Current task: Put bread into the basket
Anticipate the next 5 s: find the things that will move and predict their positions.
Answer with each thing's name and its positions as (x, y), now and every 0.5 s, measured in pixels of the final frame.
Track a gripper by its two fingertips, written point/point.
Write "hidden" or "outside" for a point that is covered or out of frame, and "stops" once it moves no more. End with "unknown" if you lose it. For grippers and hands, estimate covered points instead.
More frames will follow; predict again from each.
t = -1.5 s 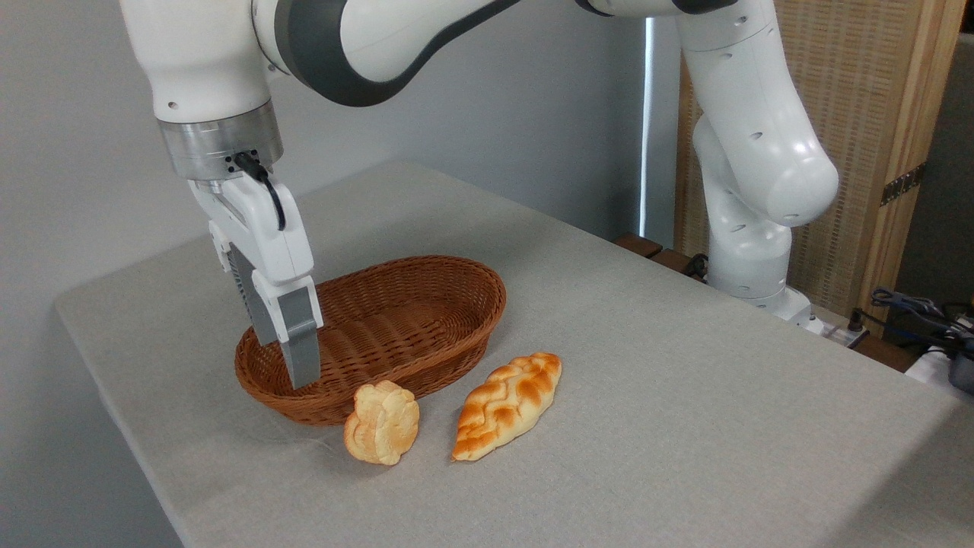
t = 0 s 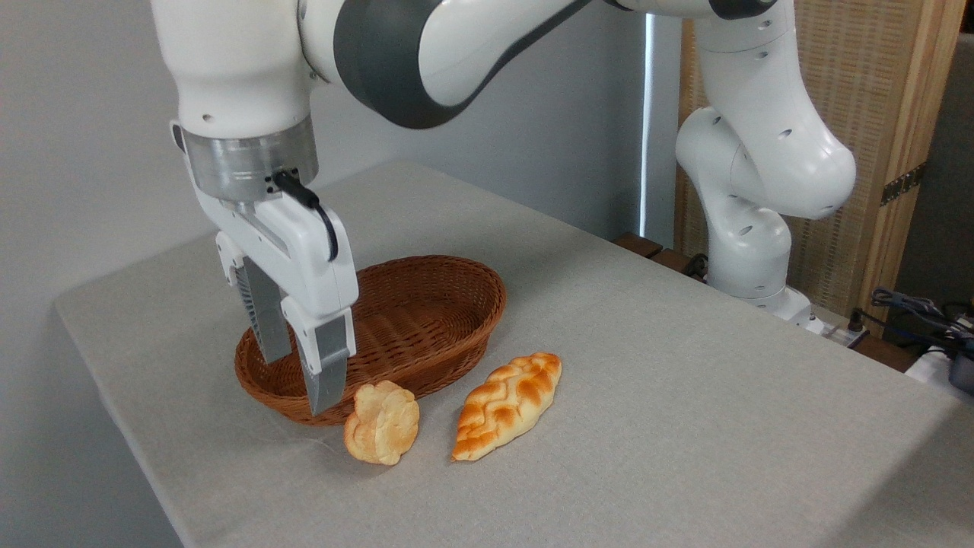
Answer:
round bread roll: (382, 423) (382, 423) (382, 423) (382, 423) (382, 423) (382, 423) (383, 423) (383, 423) (368, 407) (349, 386) (314, 332)
robot gripper: (274, 361)/(323, 413) (291, 388)/(351, 430) (307, 416)/(379, 448) (324, 443)/(408, 466) (325, 446)/(403, 467) (326, 449)/(399, 467) (335, 453)/(390, 466) (345, 457)/(381, 465) (329, 441)/(362, 448) (307, 420)/(342, 427) (269, 361)/(301, 370)

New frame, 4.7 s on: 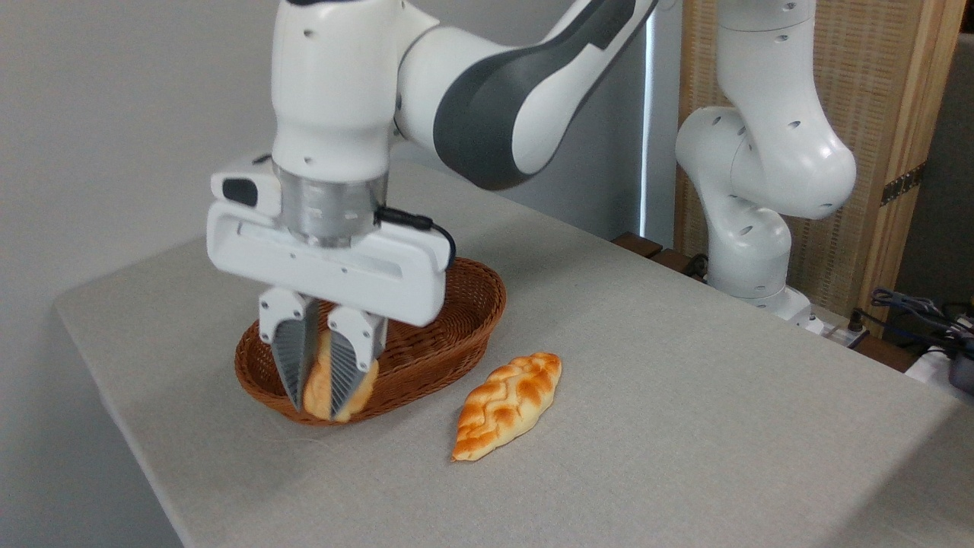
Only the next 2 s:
round bread roll: (341, 378) (303, 315) (300, 319) (301, 366) (298, 367)
robot gripper: (298, 411)/(333, 419) (258, 341)/(290, 351) (254, 327)/(291, 344) (252, 324)/(305, 361) (262, 335)/(307, 379)

